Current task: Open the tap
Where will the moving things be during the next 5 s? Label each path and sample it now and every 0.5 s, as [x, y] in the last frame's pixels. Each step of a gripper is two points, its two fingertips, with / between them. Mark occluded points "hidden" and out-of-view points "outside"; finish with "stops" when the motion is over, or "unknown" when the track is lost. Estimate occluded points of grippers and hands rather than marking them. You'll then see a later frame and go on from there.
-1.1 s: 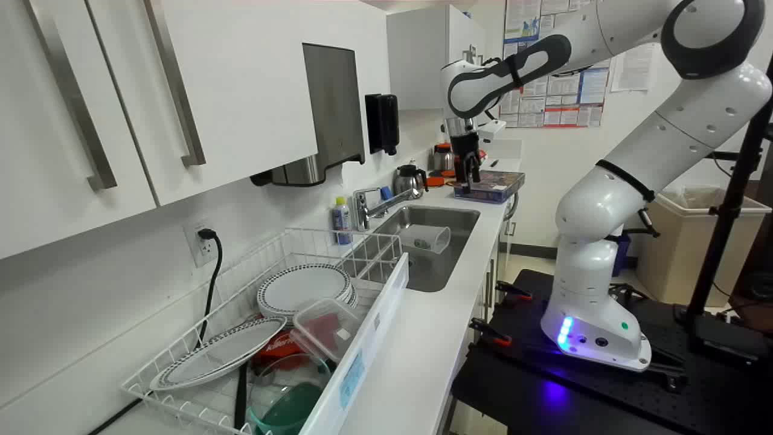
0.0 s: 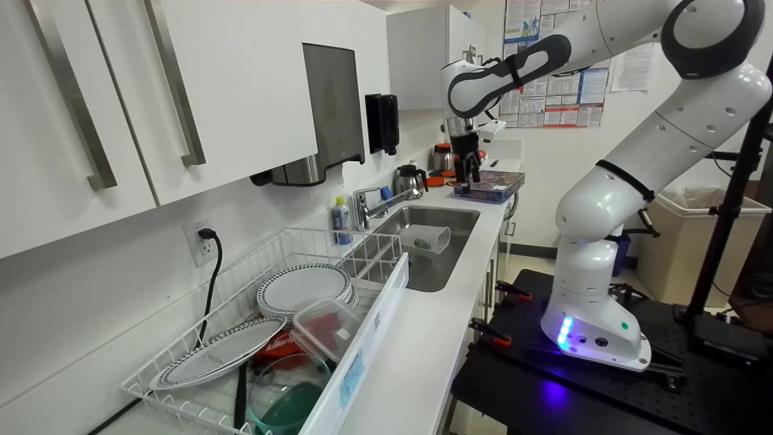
gripper: [475, 183]/[467, 193] [470, 179]/[456, 189] [459, 177]/[440, 181] [457, 178]/[438, 182] [443, 182]/[423, 179] [424, 183]/[406, 177] [423, 184]/[405, 178] [406, 190]/[389, 179] [401, 189]/[386, 177] [393, 191]/[379, 177] [385, 195]/[371, 181]

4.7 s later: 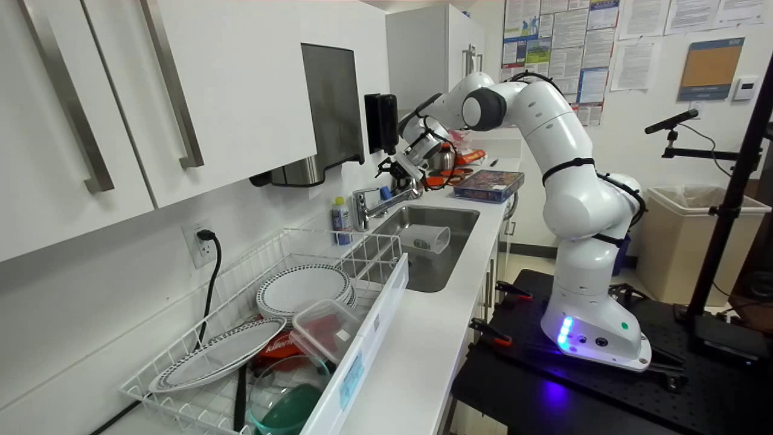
gripper: [391, 192]/[377, 178] [383, 196]/[369, 182] [373, 196]/[366, 188] [368, 190]/[365, 188] [365, 188]/[364, 187] [364, 188]/[363, 186] [364, 187]/[363, 186] [364, 187]/[362, 186] [372, 177]/[366, 173] [395, 162]/[378, 153] [412, 162]/[393, 155]

